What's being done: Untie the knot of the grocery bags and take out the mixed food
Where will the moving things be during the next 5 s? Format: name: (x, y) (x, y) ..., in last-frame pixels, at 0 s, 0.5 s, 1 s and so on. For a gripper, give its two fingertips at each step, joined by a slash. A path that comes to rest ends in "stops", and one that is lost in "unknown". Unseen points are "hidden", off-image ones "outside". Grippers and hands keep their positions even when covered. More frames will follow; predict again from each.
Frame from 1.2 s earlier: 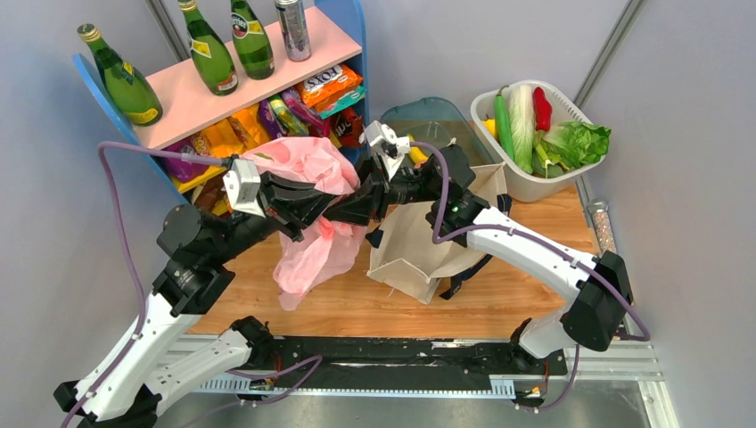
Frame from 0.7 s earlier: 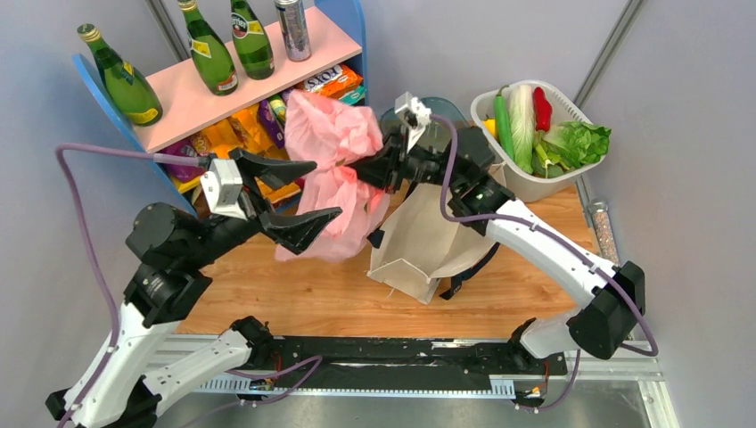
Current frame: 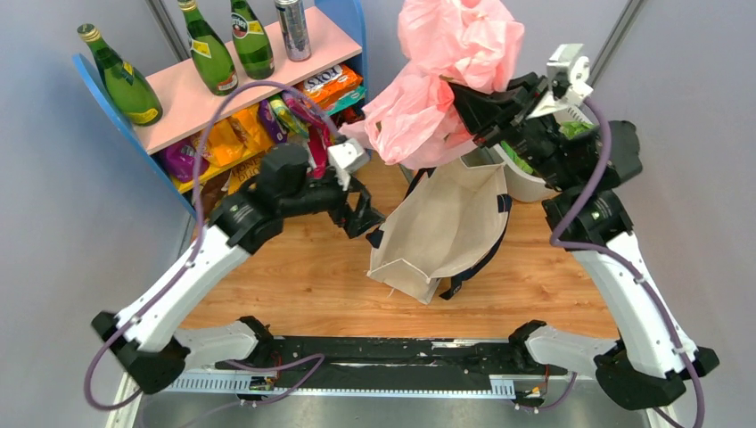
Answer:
pink plastic bag: (444, 82) (505, 102) (498, 151) (422, 200) (414, 225) (417, 224) (421, 221) (408, 224) (379, 231) (364, 226) (358, 223)
beige canvas tote bag: (436, 232) (432, 231) (420, 228) (418, 229) (414, 221) (413, 219) (410, 218) (400, 222) (377, 232) (359, 231) (351, 231)
robot's left gripper: (365, 189)/(385, 218) (392, 204)/(398, 211) (390, 211)/(390, 211) (386, 211)/(386, 211) (376, 201)/(376, 201) (373, 199)/(373, 199) (371, 196)/(371, 196) (367, 199)/(367, 199) (347, 216)/(347, 216) (313, 189)/(345, 200) (235, 158)/(280, 164)
robot's right gripper: (445, 81)/(446, 80) (500, 112)/(502, 112) (476, 159)/(477, 158) (412, 218)/(413, 217) (410, 247)/(411, 247) (400, 247)/(418, 243) (392, 228)/(419, 214) (412, 183)/(440, 163) (456, 144)/(489, 142) (501, 142)/(535, 154) (533, 148)/(576, 156)

